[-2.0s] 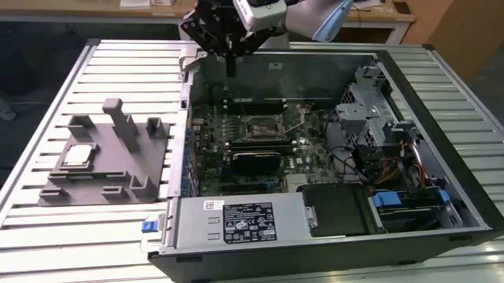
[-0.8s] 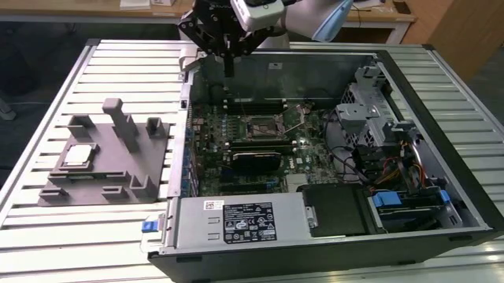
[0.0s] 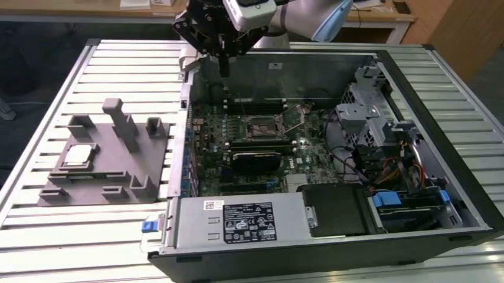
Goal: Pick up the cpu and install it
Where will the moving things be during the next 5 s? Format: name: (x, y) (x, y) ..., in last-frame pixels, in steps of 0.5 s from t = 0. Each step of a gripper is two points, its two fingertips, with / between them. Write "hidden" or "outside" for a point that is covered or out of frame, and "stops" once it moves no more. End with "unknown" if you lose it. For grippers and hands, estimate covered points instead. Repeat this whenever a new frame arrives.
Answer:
gripper: (227, 80)/(227, 80) (224, 80)/(223, 80) (221, 80)/(220, 80) (218, 80)/(217, 80) (214, 80)/(214, 80) (211, 80)/(211, 80) (208, 80)/(207, 80) (204, 80)/(204, 80) (201, 80)/(201, 80) (198, 80)/(198, 80) (195, 80)/(194, 80)

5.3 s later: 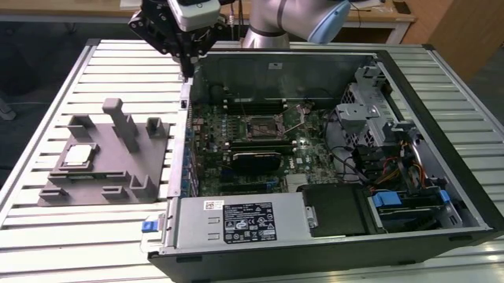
gripper: (193, 80)/(192, 80) (189, 80)/(189, 80) (185, 81)/(184, 81) (182, 82)/(182, 82) (179, 84)/(178, 84) (174, 86)/(174, 86) (168, 88)/(168, 87) (161, 89)/(161, 89) (153, 91)/(153, 91) (146, 92)/(146, 92) (139, 93)/(139, 93)

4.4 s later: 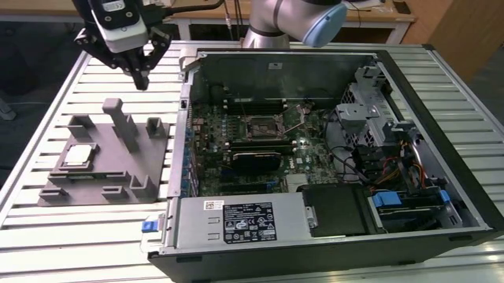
gripper: (147, 92)/(147, 92) (141, 93)/(140, 93) (134, 94)/(133, 94) (127, 95)/(127, 95) (122, 95)/(121, 95) (116, 96)/(116, 96) (111, 97)/(111, 97) (106, 98)/(106, 98) (102, 100)/(102, 100) (97, 102)/(97, 102) (93, 105)/(93, 105)

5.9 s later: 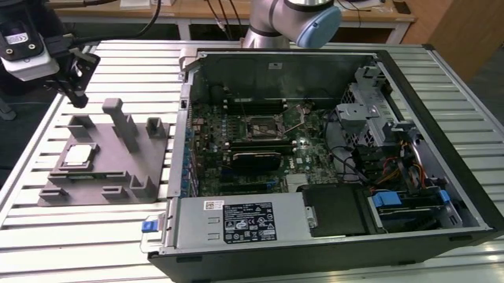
gripper: (87, 109)/(86, 109) (83, 110)/(83, 110) (80, 112)/(80, 112) (78, 114)/(78, 114) stops

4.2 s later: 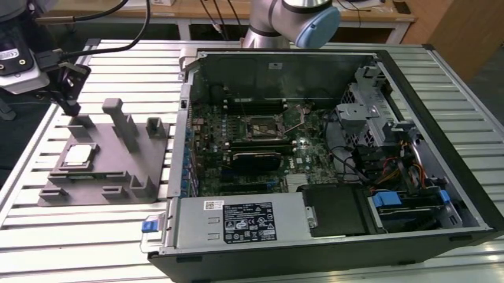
gripper: (79, 117)/(79, 117) (79, 117)/(79, 117) (80, 118)/(79, 118) (80, 119)/(80, 119) (81, 119)/(80, 119) (81, 120)/(81, 120) (81, 121)/(81, 121) (82, 122)/(81, 122) (82, 123)/(82, 123) stops

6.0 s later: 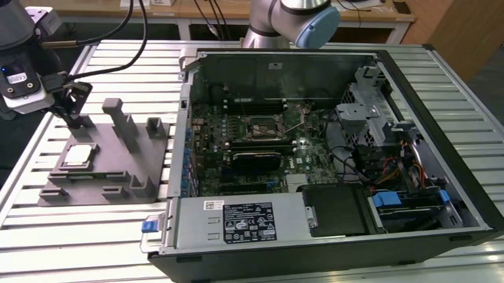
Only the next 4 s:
gripper: (81, 129)/(81, 129) (81, 130)/(80, 130) (81, 131)/(80, 131) (80, 132)/(80, 132) (80, 133)/(80, 133) (80, 135)/(80, 135) (81, 137)/(80, 137) stops

